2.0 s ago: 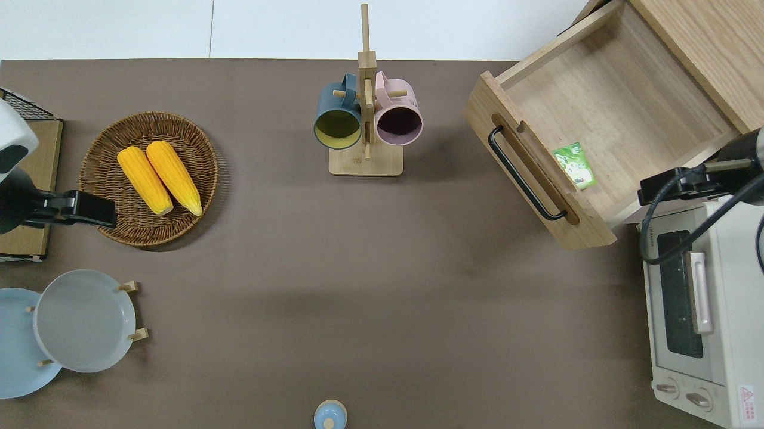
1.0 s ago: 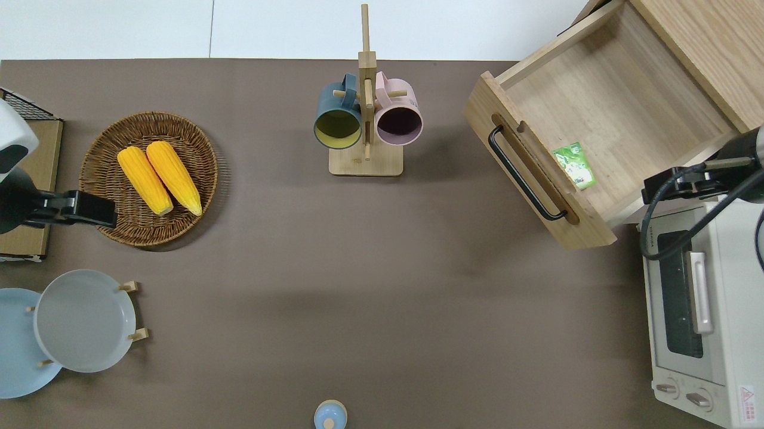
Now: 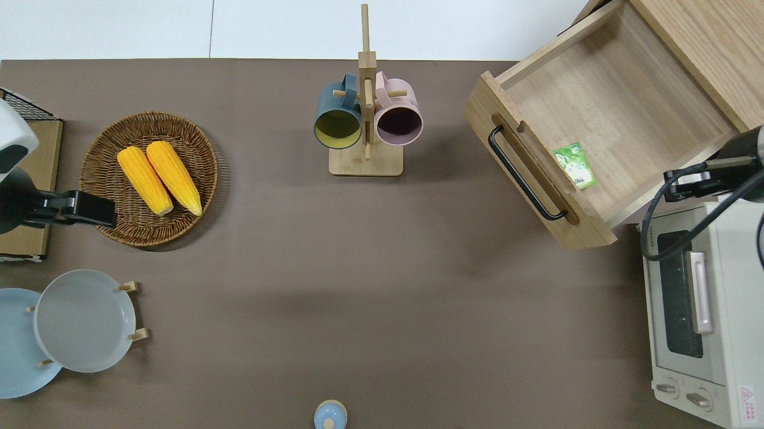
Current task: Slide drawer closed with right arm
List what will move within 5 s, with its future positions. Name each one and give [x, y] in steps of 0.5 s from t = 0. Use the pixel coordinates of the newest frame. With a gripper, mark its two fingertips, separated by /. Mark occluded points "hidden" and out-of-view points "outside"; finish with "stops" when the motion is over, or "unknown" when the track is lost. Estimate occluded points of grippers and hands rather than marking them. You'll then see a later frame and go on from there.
wooden drawer with black handle: [600, 126] [600, 126] [600, 126] [600, 126] [600, 126] [600, 126] [600, 126] [600, 126] [603, 124] [614, 117] [625, 109]
right gripper: [668, 180]/[668, 194] [667, 180]/[667, 194] [650, 183]/[651, 197] [568, 204]/[569, 217] [523, 204]/[526, 217] [500, 191]/[506, 203] [506, 183]/[512, 195] [512, 175]/[518, 186] [520, 167]/[527, 178] [537, 158]/[544, 169] [554, 149]/[561, 160]

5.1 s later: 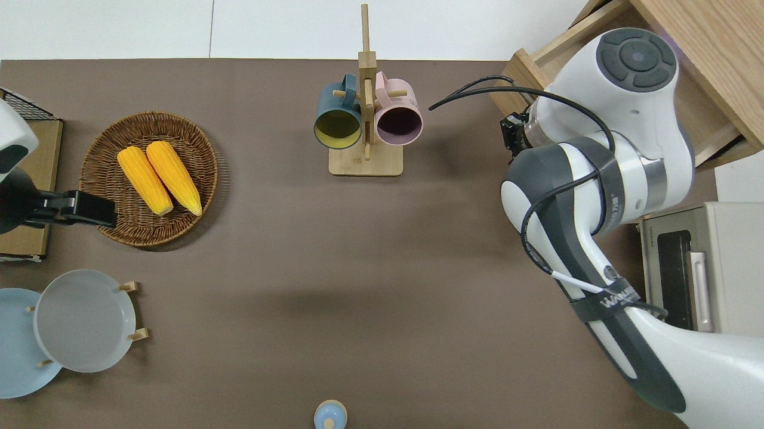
wooden drawer with black handle: [627, 108] [644, 97] [665, 82] [674, 76] stops
right gripper: [556, 148]/[563, 158] [583, 131]/[590, 141] [620, 108]/[627, 119] [640, 99]/[647, 109] [648, 95]/[655, 106] [646, 97]/[653, 107] [633, 115]/[639, 126] [613, 147]/[617, 159] [626, 177]/[628, 190] [654, 206]/[655, 219] [651, 214]/[651, 227]

